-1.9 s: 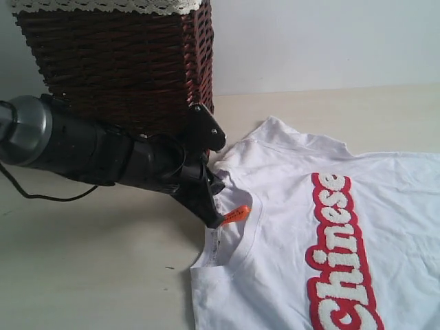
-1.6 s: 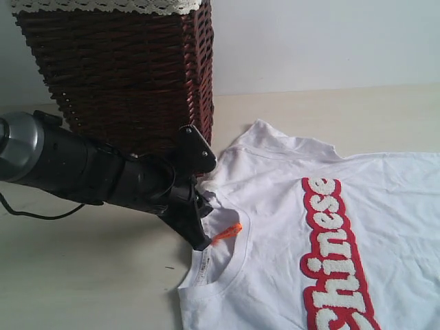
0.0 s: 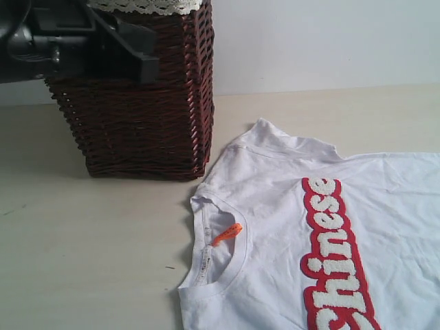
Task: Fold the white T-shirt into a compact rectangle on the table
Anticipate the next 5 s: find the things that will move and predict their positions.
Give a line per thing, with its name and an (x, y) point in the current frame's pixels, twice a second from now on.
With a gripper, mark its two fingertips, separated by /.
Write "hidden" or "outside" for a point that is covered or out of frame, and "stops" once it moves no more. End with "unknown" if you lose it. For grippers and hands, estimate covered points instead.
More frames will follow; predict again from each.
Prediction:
white T-shirt with red lettering: (324, 241) (324, 241) (324, 241) (323, 241) (320, 244) (316, 250) (315, 252) (315, 252) (315, 252) (313, 270) (309, 276)
robot's left gripper: (178, 39)/(178, 39) (248, 227)/(248, 227) (294, 219)/(294, 219) (285, 257)/(285, 258) (290, 235)/(290, 235) (278, 271)/(278, 272) (316, 137)/(322, 151) (304, 175)/(309, 195) (301, 193)/(302, 195) (322, 244)/(322, 245) (305, 241)/(305, 278)

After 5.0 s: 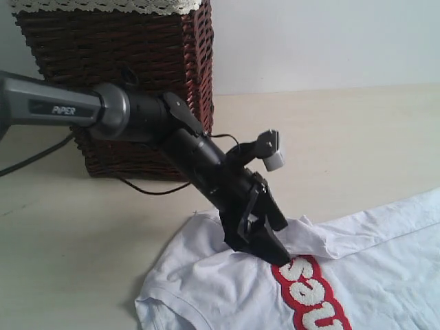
white T-shirt with red lettering: (309, 276) (308, 274) (308, 274) (308, 274) (308, 274) (307, 267) (314, 270) (318, 275) stops
robot's left gripper: (305, 241)/(305, 278) (309, 153)/(317, 179) (290, 177)/(296, 198) (281, 189)/(280, 214) (273, 204)/(266, 231) (272, 194)/(271, 198) (275, 204)/(274, 209) (243, 260)/(235, 289) (248, 244)/(233, 287) (299, 241)/(292, 290) (304, 219)/(303, 253)

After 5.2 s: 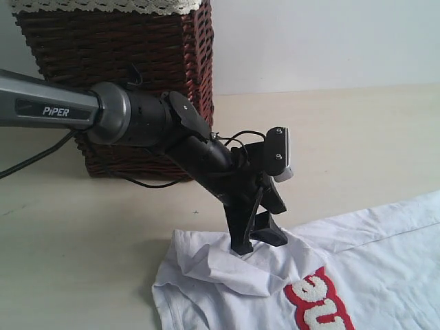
white T-shirt with red lettering: (317, 276) (317, 275) (314, 269) (307, 256) (304, 252) (303, 252) (303, 252) (306, 248) stops
robot's left gripper: (305, 219)/(304, 253) (306, 236)/(306, 244) (301, 210)/(301, 211) (314, 143)/(314, 144) (308, 119)/(308, 120) (313, 104)/(326, 114) (264, 251)/(264, 251) (269, 223)/(269, 223) (259, 178)/(261, 198) (168, 259)/(165, 320) (180, 274)/outside

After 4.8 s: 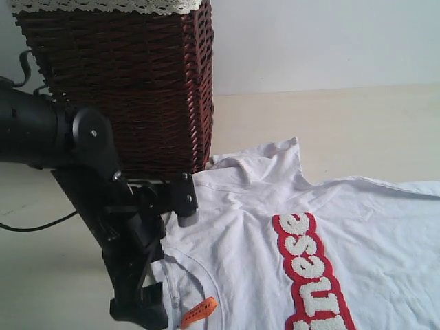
robot's left gripper: (178, 260)/(179, 328) (203, 254)/outside (202, 277)/outside (215, 267)/outside (215, 266)/outside (198, 287)/outside (213, 306)/outside outside stops
robot's right gripper: outside outside outside outside outside outside outside outside outside outside (425, 107)/(431, 105)

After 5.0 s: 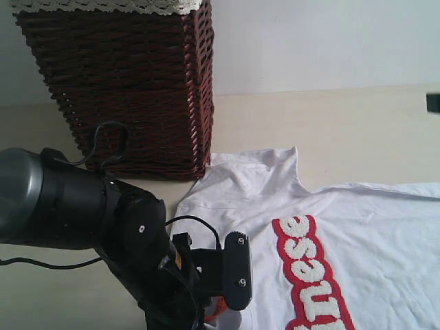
robot's right gripper: (425, 107)/(431, 105) outside outside (421, 212)/(430, 193) (432, 203)/outside outside outside outside outside outside/(403, 135) outside

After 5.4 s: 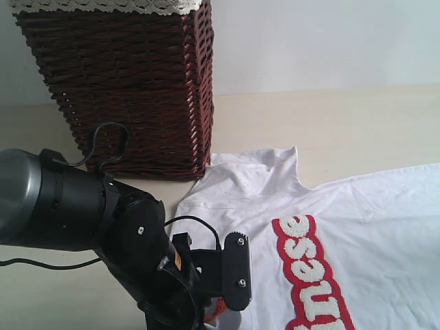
white T-shirt with red lettering: (307, 249) (309, 249) (312, 249) (312, 249) (311, 249) (311, 250) (311, 250) (311, 250) (311, 250) (301, 250) (291, 250)
robot's left gripper: outside outside outside outside outside outside outside outside outside outside (130, 220)/(129, 224)
robot's right gripper: (394, 170)/outside outside outside outside outside outside outside outside outside outside outside

